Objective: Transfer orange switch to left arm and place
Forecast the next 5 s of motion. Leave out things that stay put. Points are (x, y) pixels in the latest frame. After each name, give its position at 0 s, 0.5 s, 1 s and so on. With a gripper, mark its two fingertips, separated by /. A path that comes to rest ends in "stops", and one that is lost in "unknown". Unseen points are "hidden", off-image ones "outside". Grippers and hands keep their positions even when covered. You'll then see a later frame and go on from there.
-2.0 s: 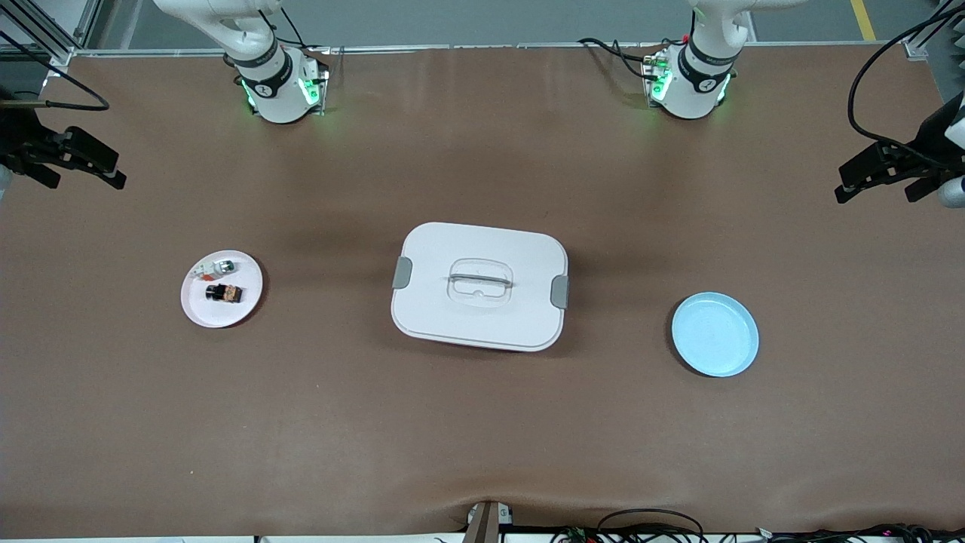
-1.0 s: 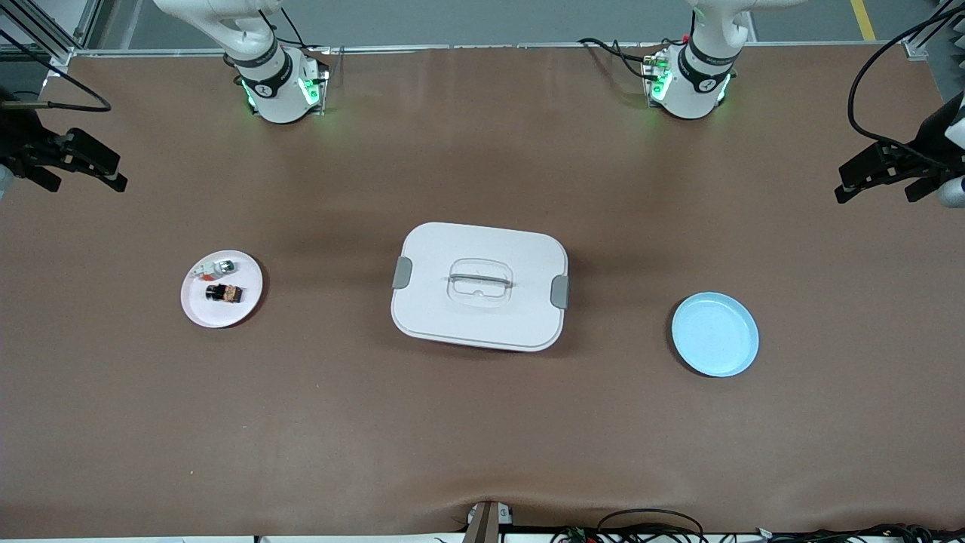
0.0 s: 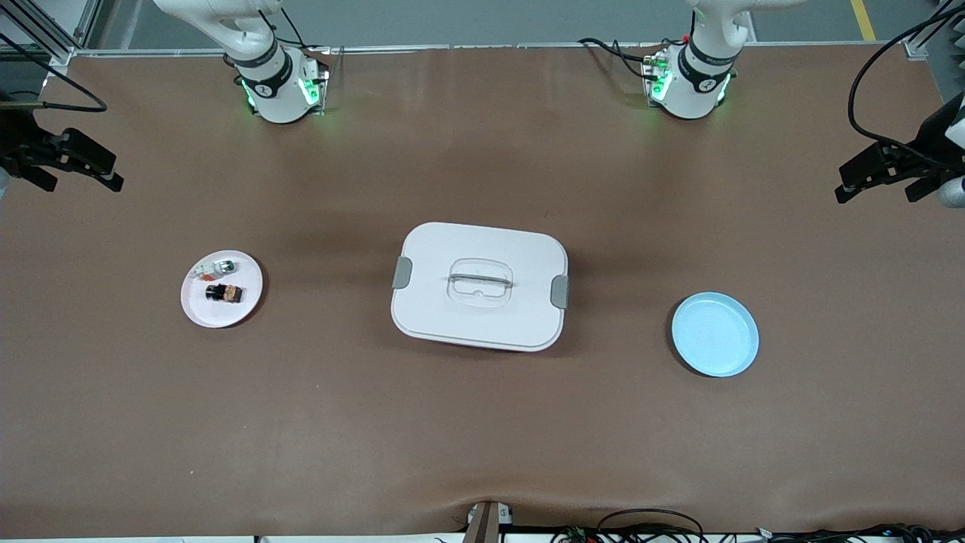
robot's right gripper: (57, 186)/(118, 186) (46, 179)/(106, 182) (58, 192)/(115, 195) (81, 216)/(136, 219) (104, 237)/(155, 240) (126, 263)/(171, 269) (150, 279)/(191, 286) (178, 290)/(216, 297) (197, 292)/(234, 297) stops

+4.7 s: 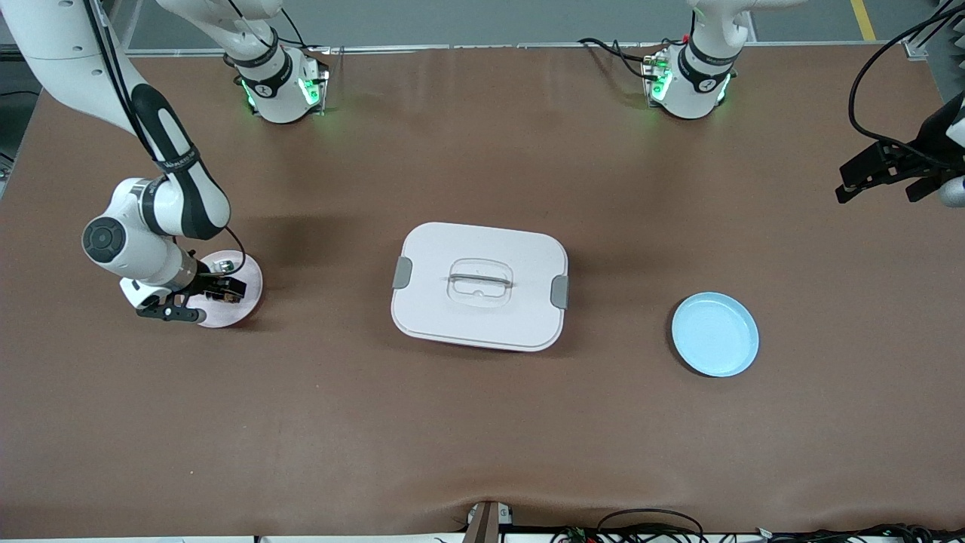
orange and black switch: (223, 293) (223, 293) (223, 293) (228, 290) (249, 281) (285, 272) (325, 266) (363, 259) (397, 254) (407, 255) (418, 256)
robot's left gripper: (841, 198)/(906, 197) (841, 198)/(906, 197) (837, 197)/(902, 196) (802, 182)/(863, 191) (751, 161)/(801, 181) (666, 185)/(702, 210) (552, 210)/(591, 226) (476, 245)/(516, 255) (444, 270)/(484, 279) (425, 266)/(466, 275) (418, 269)/(458, 279)
robot's right gripper: (202, 290)/(239, 293) (202, 289)/(239, 293) (206, 291)/(233, 294) (209, 286)/(235, 292) (234, 269)/(257, 283) (275, 258)/(295, 279) (327, 248)/(341, 278) (362, 242)/(371, 277) (398, 235)/(406, 271) (420, 242)/(427, 279) (424, 251)/(432, 288)

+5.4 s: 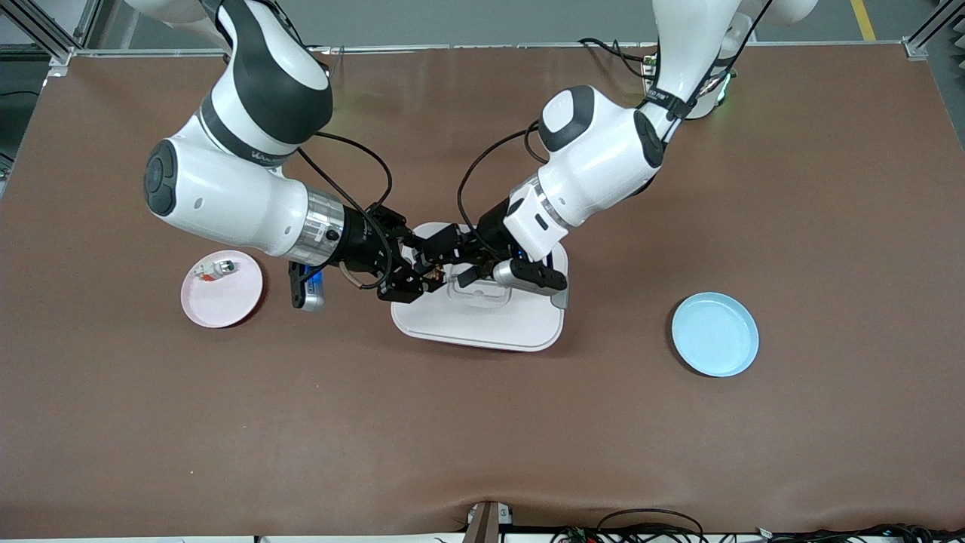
orange and black switch: (427, 256) (440, 255) (441, 256) (446, 252) (489, 231) (580, 194) (661, 167) (705, 191) (743, 223) (749, 259) (748, 285)
robot's left gripper: (417, 272)/(457, 282) (420, 281)/(435, 284) (421, 283)/(436, 287) (426, 286)/(440, 290) (466, 250)/(481, 256) (568, 205)/(580, 214) (650, 182)/(667, 190) (730, 198)/(749, 195) (767, 227)/(779, 212) (764, 281)/(768, 264) (760, 302)/(762, 286)
robot's right gripper: (428, 248)/(437, 285) (435, 245)/(446, 281) (433, 245)/(445, 286) (417, 250)/(433, 296) (361, 254)/(384, 297) (281, 262)/(314, 293) (177, 267)/(220, 280) (135, 263)/(186, 263) (120, 252)/(175, 252) (123, 250)/(178, 249) (105, 244)/(161, 244)

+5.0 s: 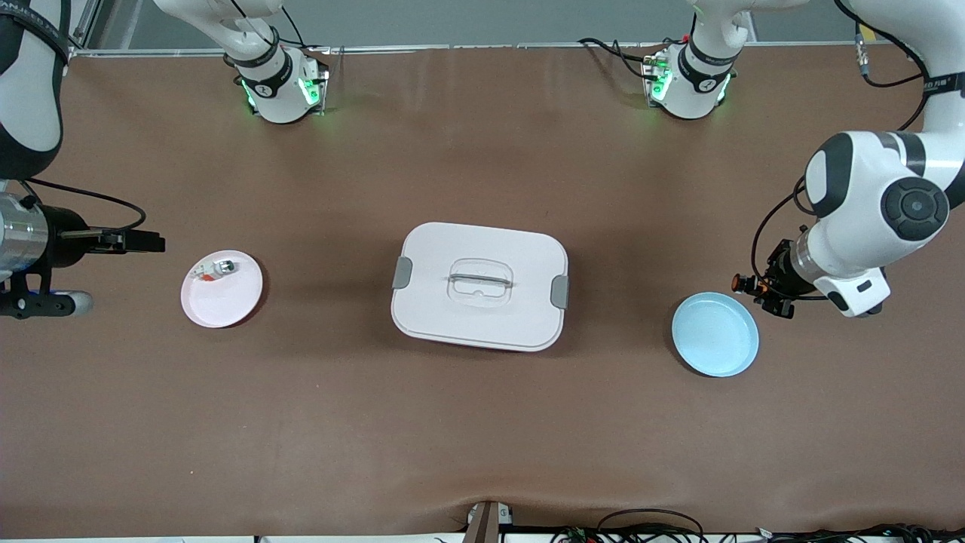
orange and black switch: (748, 285) (735, 307) (721, 320) stops
robot's left gripper: (760, 302)/(762, 286) (745, 322)/(746, 308) (730, 334)/(731, 320) (719, 335)/(720, 321) (721, 336)/(721, 322) (722, 342)/(723, 317) (736, 351)/(737, 311) (735, 344)/(758, 312) (724, 333)/(764, 324) (734, 336)/(778, 333) (791, 307)/(843, 302)
robot's right gripper: (105, 244)/(161, 244) (103, 240)/(157, 242) (82, 226)/(139, 228) (72, 218)/(129, 221) (65, 216)/(123, 219) (68, 216)/(128, 218) (68, 213)/(127, 215) (66, 204)/(125, 205) (61, 204)/(119, 205) (60, 190)/(118, 192) (61, 182)/(120, 184)

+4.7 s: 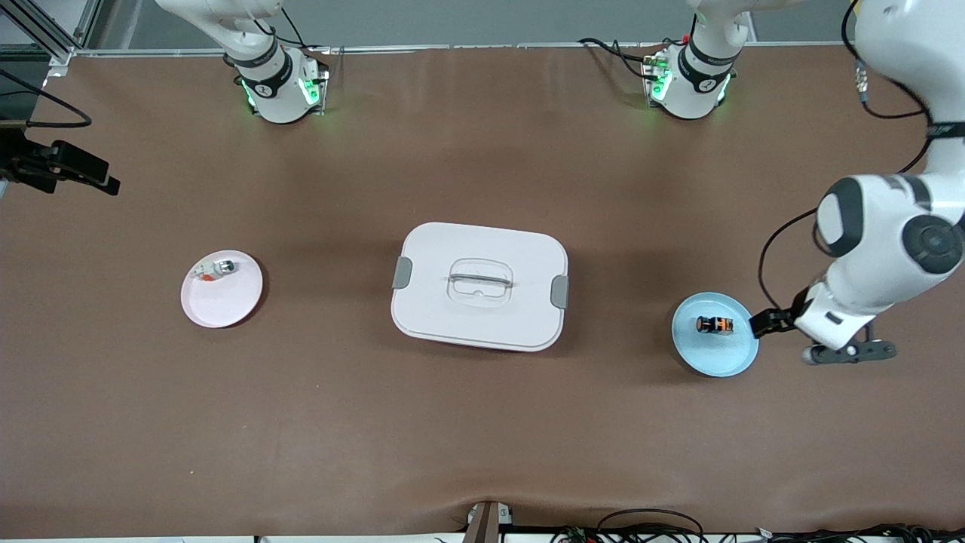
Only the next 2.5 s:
robot's left gripper: (759, 334)/(806, 330) (808, 282)/(863, 277) (830, 230)/(890, 225) (828, 206)/(891, 203) (841, 188)/(906, 184) (836, 191)/(901, 188)
robot's right gripper: (58, 187)/(116, 189) (64, 175)/(122, 177) (63, 164)/(121, 165) (60, 165)/(118, 167) (58, 169)/(117, 172) (57, 173)/(117, 176)

